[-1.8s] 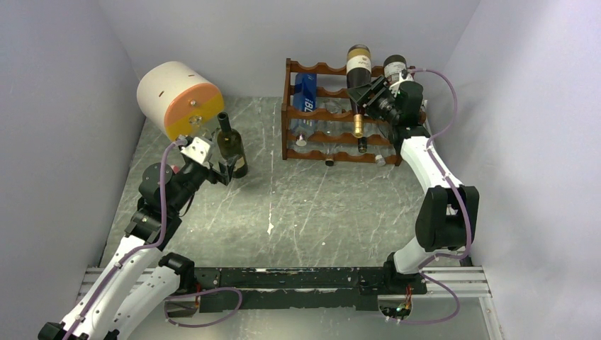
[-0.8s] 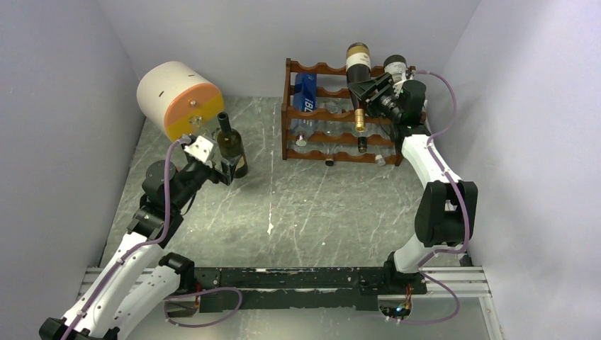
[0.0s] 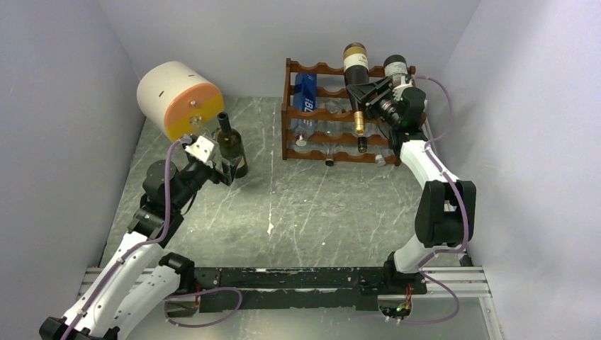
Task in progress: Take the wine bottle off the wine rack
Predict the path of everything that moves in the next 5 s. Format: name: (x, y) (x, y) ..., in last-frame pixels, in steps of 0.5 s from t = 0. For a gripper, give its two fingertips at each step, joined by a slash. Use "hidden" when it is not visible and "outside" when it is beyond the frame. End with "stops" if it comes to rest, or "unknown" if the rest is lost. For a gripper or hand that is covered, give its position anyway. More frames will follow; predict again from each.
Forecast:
brown wine bottle with gold foil: (358, 82) (358, 79) (357, 78) (350, 82) (336, 96) (332, 125) (328, 160) (319, 191) (317, 200) (306, 202) (293, 197)
robot's left gripper: (215, 140)/(240, 156) (217, 141)/(241, 156) (217, 141)/(241, 157) (220, 142)/(243, 158) (242, 145)/(259, 166) (289, 147)/(299, 178) (321, 164)/(323, 197) (329, 181)/(328, 210) (330, 187)/(331, 211) (321, 191)/(326, 213) (302, 182)/(313, 201)
robot's right gripper: (349, 86)/(353, 97) (349, 84)/(353, 95) (350, 80)/(353, 91) (346, 80)/(348, 91) (334, 100)/(334, 111) (333, 132)/(333, 142) (329, 166)/(332, 175) (317, 202)/(326, 208) (319, 207)/(330, 209) (313, 210)/(325, 212) (301, 189)/(315, 195)

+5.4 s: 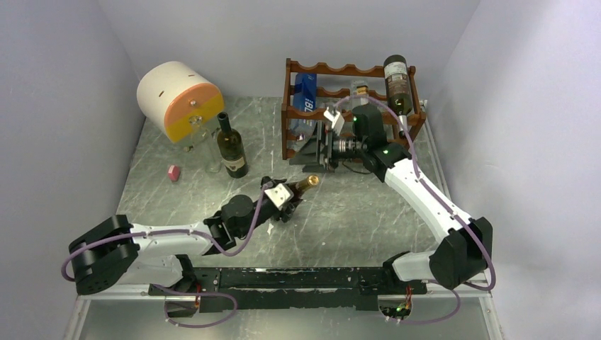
brown wine bottle with gold foil: (284, 198) (277, 200) (273, 197) (271, 194) (267, 188) (259, 163) (261, 152) (261, 146) stops
robot's left gripper: (289, 181)/(303, 199) (278, 184)/(294, 199) (270, 181)/(292, 198) (268, 171)/(291, 184) (269, 159)/(279, 164) (257, 135)/(267, 139) (259, 120)/(268, 124) (260, 116)/(270, 120) (246, 85)/(274, 100) (248, 119)/(270, 141) (255, 129)/(273, 151)
robot's right gripper: (290, 161)/(302, 169) (287, 134)/(298, 139) (292, 142)/(305, 146) (298, 147)/(314, 149) (307, 151)/(328, 151) (316, 146)/(338, 146) (319, 145)/(343, 145) (321, 145)/(345, 145) (322, 146)/(346, 145) (341, 132)/(371, 133) (375, 103)/(407, 106)

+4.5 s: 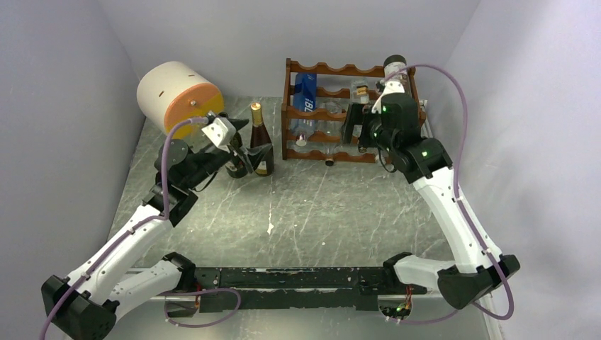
green wine bottle with silver neck: (398, 91) (398, 91) (398, 91) (398, 91) (394, 90) (382, 88) (353, 103) (317, 157) (307, 195) (305, 211) (305, 216)
robot's left gripper: (249, 121)/(270, 143) (255, 129)/(273, 151) (255, 130)/(273, 151) (256, 130)/(274, 151) (257, 131)/(275, 153) (261, 134)/(278, 155) (262, 135)/(279, 156) (258, 135)/(274, 157) (287, 170)/(291, 202) (294, 191)/(292, 222) (293, 194)/(289, 224)
robot's right gripper: (342, 129)/(373, 130) (377, 102)/(409, 105) (383, 86)/(412, 85) (387, 95)/(414, 92) (386, 93)/(410, 91) (379, 82)/(404, 86) (343, 103)/(363, 101) (300, 170)/(314, 160) (299, 202)/(313, 194) (293, 219)/(306, 210) (293, 223)/(305, 215)

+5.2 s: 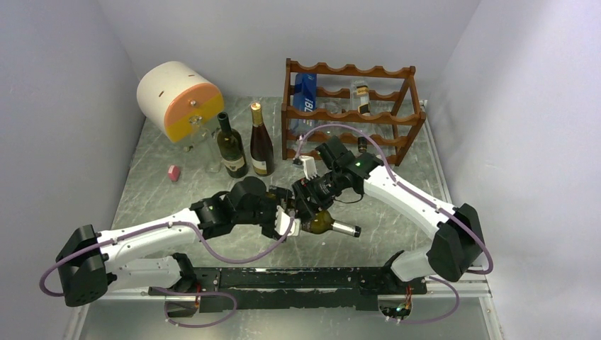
green wine bottle with silver neck: (305, 217) (301, 207) (300, 194) (293, 185) (288, 177) (292, 176) (296, 175) (295, 178) (290, 185) (287, 188) (286, 188)
robot's left gripper: (293, 196)/(289, 224) (289, 191)/(288, 215) (282, 181)/(286, 206) (278, 181)/(293, 202) (275, 179)/(292, 197) (274, 181)/(291, 198) (268, 179)/(290, 197) (257, 179)/(280, 194) (255, 174)/(279, 188) (258, 161)/(284, 177) (276, 152)/(300, 167)
robot's right gripper: (294, 224)/(306, 216) (294, 219)/(307, 208) (309, 177)/(332, 167) (325, 152)/(350, 147) (305, 154)/(325, 146) (293, 152)/(298, 149) (300, 148)/(306, 143) (280, 166)/(286, 160) (278, 170)/(289, 159) (287, 156)/(310, 140) (341, 131)/(372, 129)

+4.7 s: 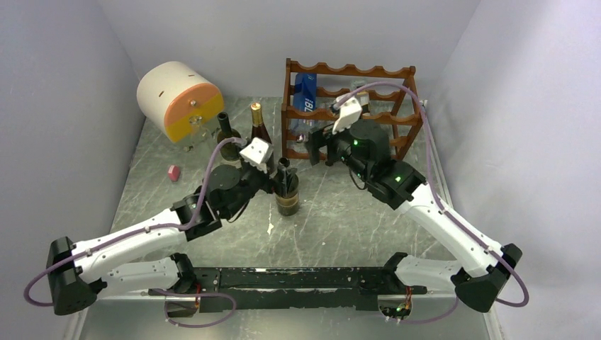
green wine bottle with silver neck: (286, 189) (285, 187) (278, 186) (233, 181) (197, 173) (194, 168) stops
robot's left gripper: (269, 152)/(295, 168) (283, 152)/(299, 162) (280, 152)/(288, 157) (229, 148)/(239, 150) (174, 140)/(184, 138) (171, 134)/(181, 132) (163, 131)/(195, 127) (167, 126)/(199, 127) (202, 144)/(227, 157) (203, 149)/(227, 163) (203, 150)/(227, 165)
robot's right gripper: (306, 141)/(335, 130) (339, 137)/(369, 135) (337, 142)/(366, 139) (333, 147)/(362, 144) (332, 147)/(361, 143) (331, 147)/(360, 144) (322, 151)/(350, 148) (317, 148)/(344, 146) (305, 139)/(328, 141) (294, 135)/(317, 140) (296, 123)/(316, 130)

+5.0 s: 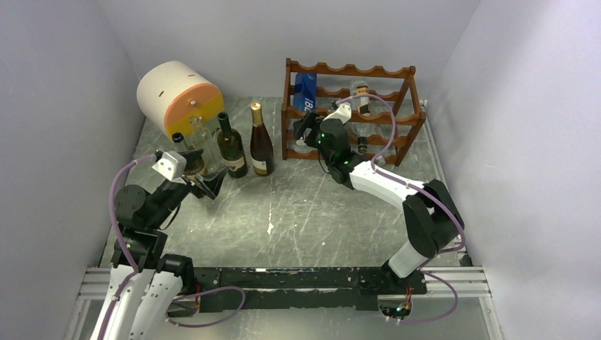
blue square glass bottle: (303, 106) (303, 106) (303, 107) (303, 113) (304, 131) (306, 140) (308, 146) (310, 146) (311, 146) (312, 147) (315, 154)
robot's left gripper: (203, 150)/(228, 166) (204, 150)/(228, 166) (204, 150)/(228, 166) (205, 150)/(229, 165) (207, 150)/(230, 165) (240, 165)/(253, 192) (277, 167)/(283, 199) (299, 149)/(297, 175) (316, 143)/(308, 164) (319, 146)/(313, 162) (319, 150)/(316, 164)
robot's right gripper: (295, 123)/(316, 129) (292, 123)/(312, 130) (295, 123)/(311, 128) (294, 133)/(310, 139) (300, 148)/(316, 154) (304, 160)/(320, 165) (307, 169)/(322, 173) (310, 167)/(325, 171) (310, 169)/(325, 172) (313, 170)/(328, 172) (317, 175)/(340, 176)

